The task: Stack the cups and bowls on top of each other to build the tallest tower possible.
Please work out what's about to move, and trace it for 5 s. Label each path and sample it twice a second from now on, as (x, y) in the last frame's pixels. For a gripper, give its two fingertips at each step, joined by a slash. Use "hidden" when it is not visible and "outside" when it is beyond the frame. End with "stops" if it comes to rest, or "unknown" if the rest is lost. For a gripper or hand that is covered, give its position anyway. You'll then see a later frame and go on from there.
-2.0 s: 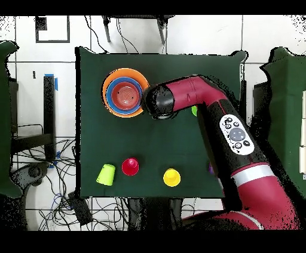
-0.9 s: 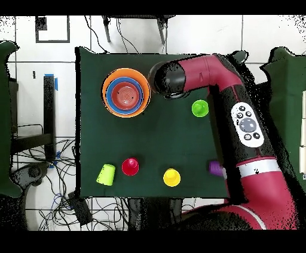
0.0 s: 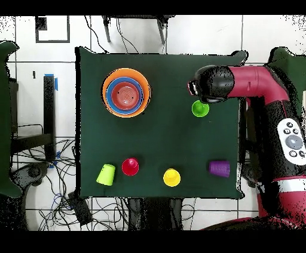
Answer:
green plastic cup: (200, 108) (200, 108) (200, 108) (201, 109) (201, 111) (201, 112) (201, 113) (201, 113) (201, 113) (201, 114) (197, 119)
gripper: (196, 87)/(206, 84) (201, 96)/(210, 93) (195, 100)/(204, 98) (195, 101)/(195, 101) (193, 103)/(193, 103) (188, 101)/(196, 97) (186, 96)/(194, 92) (188, 98)/(196, 94) (196, 112)/(205, 108) (202, 120)/(210, 116) (197, 121)/(203, 118)

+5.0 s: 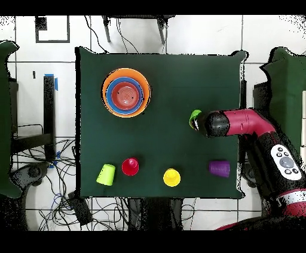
green plastic cup: (197, 119) (194, 120) (171, 119) (136, 124) (123, 128) (131, 127) (123, 123) (115, 116) (115, 105) (118, 98) (121, 96)
gripper: (197, 121)/(203, 118) (197, 116)/(197, 116) (178, 114)/(178, 114) (139, 120)/(139, 120) (131, 123)/(131, 123) (141, 122)/(141, 122) (135, 120)/(135, 120) (126, 111)/(126, 111) (125, 102)/(125, 102) (127, 93)/(127, 93) (127, 93)/(127, 93)

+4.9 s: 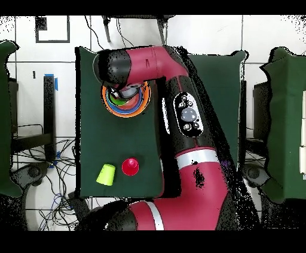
green plastic cup: (120, 96) (126, 98) stops
gripper: (127, 93)/(127, 93) (123, 96)/(132, 91) (123, 95)/(132, 90) (123, 94)/(132, 89) (121, 87)/(130, 82) (120, 87)/(129, 83) (125, 88)/(126, 88) (125, 86)/(125, 86) (124, 86)/(127, 85) (122, 89)/(131, 84) (123, 90)/(132, 85)

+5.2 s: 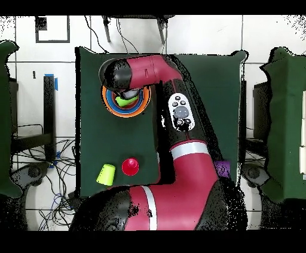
gripper: (124, 90)/(133, 85) (128, 90)/(137, 85) (136, 89)/(136, 89) (137, 91)/(137, 91) (135, 94)/(135, 94) (128, 102)/(128, 102) (125, 107)/(125, 107) (126, 107)/(126, 107) (120, 115)/(120, 115) (127, 109)/(127, 109) (135, 115)/(135, 115)

